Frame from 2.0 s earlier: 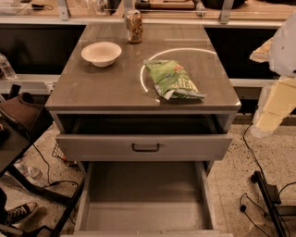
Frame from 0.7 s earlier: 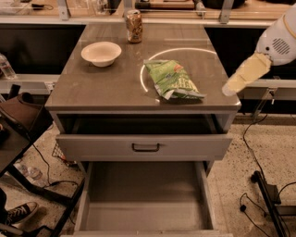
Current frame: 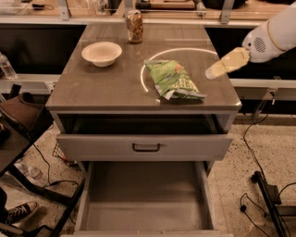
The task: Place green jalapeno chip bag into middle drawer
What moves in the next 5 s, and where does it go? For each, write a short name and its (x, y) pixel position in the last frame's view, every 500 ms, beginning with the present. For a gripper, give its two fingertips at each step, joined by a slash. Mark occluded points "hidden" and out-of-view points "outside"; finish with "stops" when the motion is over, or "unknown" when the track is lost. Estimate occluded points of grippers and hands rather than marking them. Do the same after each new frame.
green jalapeno chip bag: (172, 80) (173, 80) (170, 80) (166, 79) (168, 76) (169, 73) (169, 72) (180, 68) (216, 56) (251, 78) (277, 111)
robot gripper with yellow fingers: (210, 74)/(215, 74) (191, 69)/(197, 71) (179, 72)/(184, 75) (172, 75)/(177, 77) (171, 74)/(175, 77) (170, 73)/(172, 76) (169, 74)/(171, 76) (180, 68)/(181, 71) (214, 56)/(216, 58) (250, 77)/(251, 79) (277, 110)/(278, 113)

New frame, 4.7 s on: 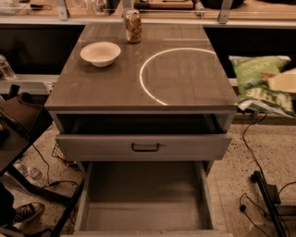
green jalapeno chip bag: (263, 85) (285, 124) (286, 152) (277, 175) (267, 197) (241, 222) (214, 231) (188, 228) (174, 213) (164, 198) (162, 195)
robot gripper with yellow fingers: (262, 84)/(263, 87) (285, 124)/(286, 127) (286, 152)/(287, 155) (277, 174)/(277, 177) (268, 196)/(268, 199) (241, 222)/(241, 224) (214, 231)/(214, 233) (188, 228)/(189, 229) (173, 212)/(174, 214) (163, 197)/(164, 199) (160, 194)/(162, 196)

